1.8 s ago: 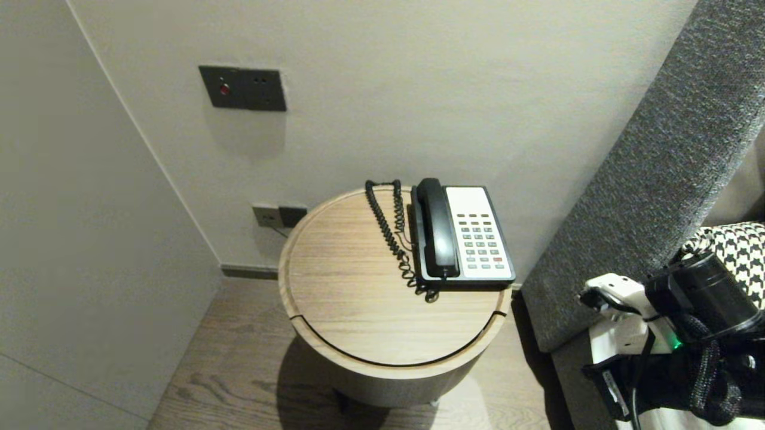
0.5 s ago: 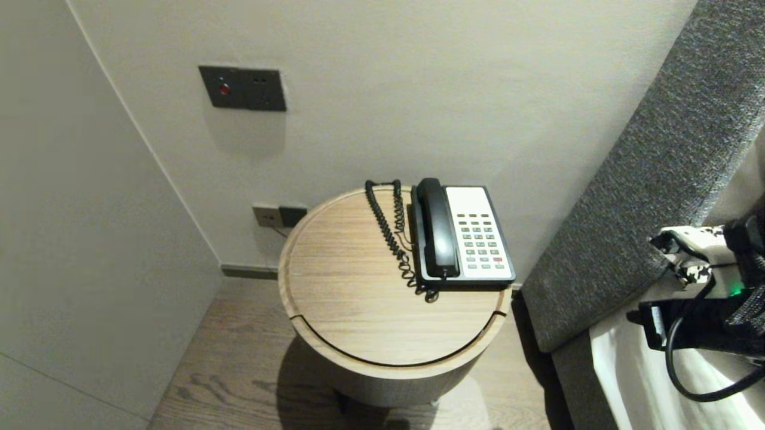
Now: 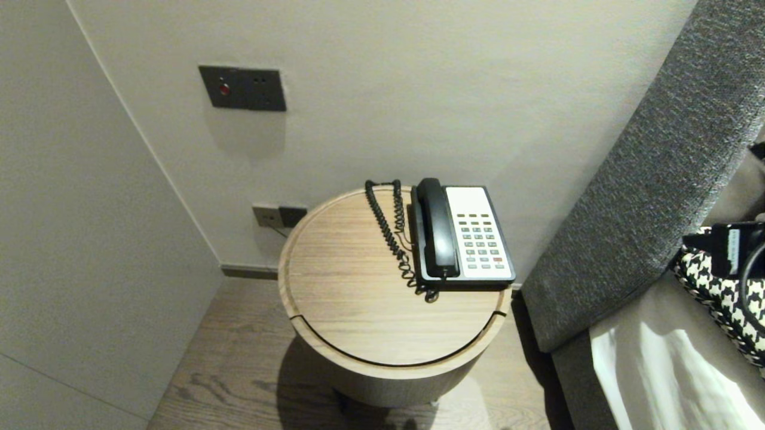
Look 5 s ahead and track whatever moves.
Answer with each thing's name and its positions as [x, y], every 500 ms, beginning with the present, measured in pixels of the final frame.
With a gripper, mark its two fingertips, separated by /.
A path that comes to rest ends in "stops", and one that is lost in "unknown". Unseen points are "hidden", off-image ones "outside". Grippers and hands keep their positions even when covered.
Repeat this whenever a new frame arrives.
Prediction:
left gripper: outside outside outside outside outside outside outside outside outside [38, 349]/[38, 356] [139, 329]/[139, 337]

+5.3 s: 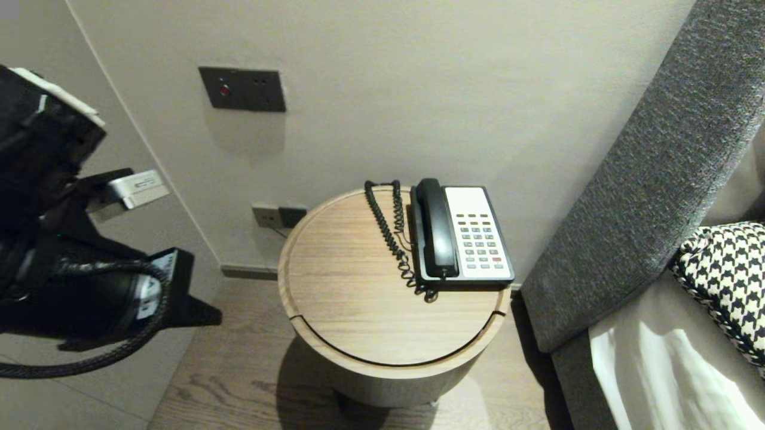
curved wooden drawer: [396, 342] [396, 342] [396, 342] [396, 342] [396, 342] [396, 342] [396, 346] [398, 368] [402, 404] [404, 422] [404, 423]
white round jar: hidden hidden hidden hidden hidden hidden hidden [400, 357] [404, 391] [406, 413] [406, 414]
left gripper: [220, 313]/[220, 321] [287, 310]/[289, 317] [324, 318]/[329, 324] [331, 339]/[337, 344] [338, 345]/[344, 350] [344, 343]/[352, 347] [349, 353]/[356, 358] [343, 383]/[350, 388] [322, 417]/[329, 419] [292, 429]/[300, 429] [285, 428]/[293, 429]

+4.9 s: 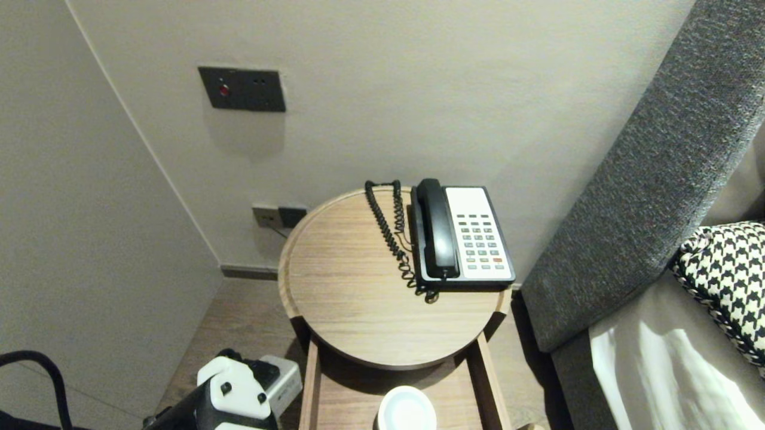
left gripper: [270, 429]/[277, 429] [326, 423]/[336, 428] [350, 423]/[382, 429] [372, 423]/[427, 429] [361, 401]/[423, 426] [360, 399]/[422, 424] [361, 404]/[426, 421] [365, 408]/[429, 422] [368, 411]/[433, 424] stops

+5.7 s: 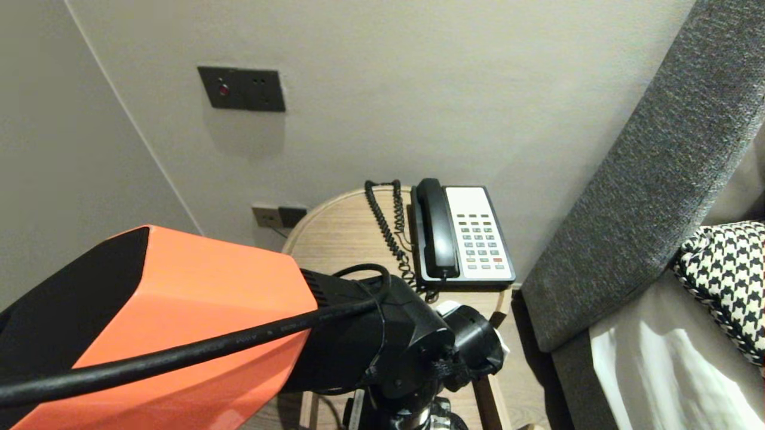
left gripper: [374, 411]/[439, 418] [377, 412]/[442, 418] [378, 413]/[440, 418] [378, 413]/[438, 418] [379, 414]/[434, 418] [379, 414]/[434, 418] [378, 413]/[433, 417] [375, 410]/[431, 414] [366, 405]/[425, 409] [354, 398]/[416, 402] [342, 390]/[406, 396]

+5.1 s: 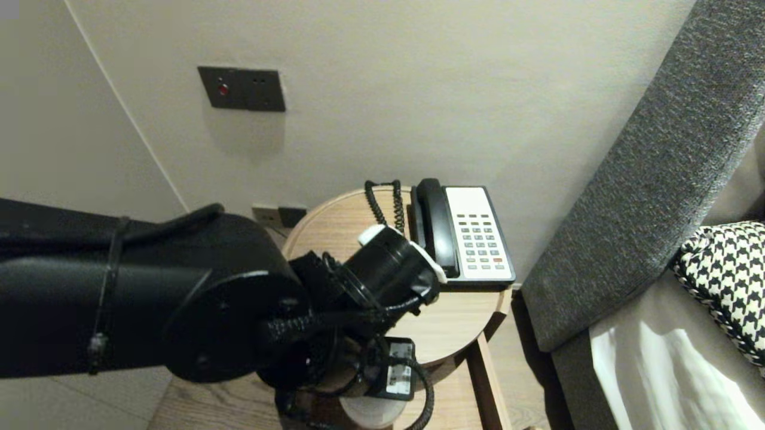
white round jar: [373, 395] [365, 364] [357, 333] [356, 323] stops
left gripper: [341, 389]/[405, 395] [334, 360]/[396, 364] [328, 331]/[386, 332] [327, 322]/[384, 322] [322, 324]/[390, 321] [321, 310]/[394, 308] [304, 274]/[380, 274] [263, 318]/[335, 327] [185, 418]/[256, 429] [161, 429]/[227, 429] [241, 429]/[265, 429]

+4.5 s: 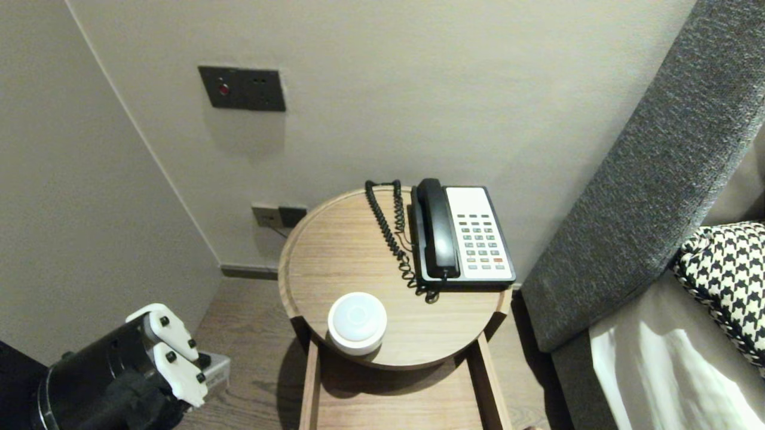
curved wooden drawer: [404, 423] [404, 423] [404, 417] [403, 411] [401, 393] [399, 371] [398, 361] [397, 358] [397, 356] [397, 356] [396, 348]
left gripper: [155, 429]/[225, 429] [236, 429]/[263, 429] [264, 429]/[281, 429] [288, 429]/[298, 429] [308, 413]/[315, 416] [322, 383]/[328, 389] [325, 362]/[330, 368] [319, 351]/[323, 358] [311, 363]/[316, 371] [316, 380]/[321, 388] [326, 362]/[331, 369]

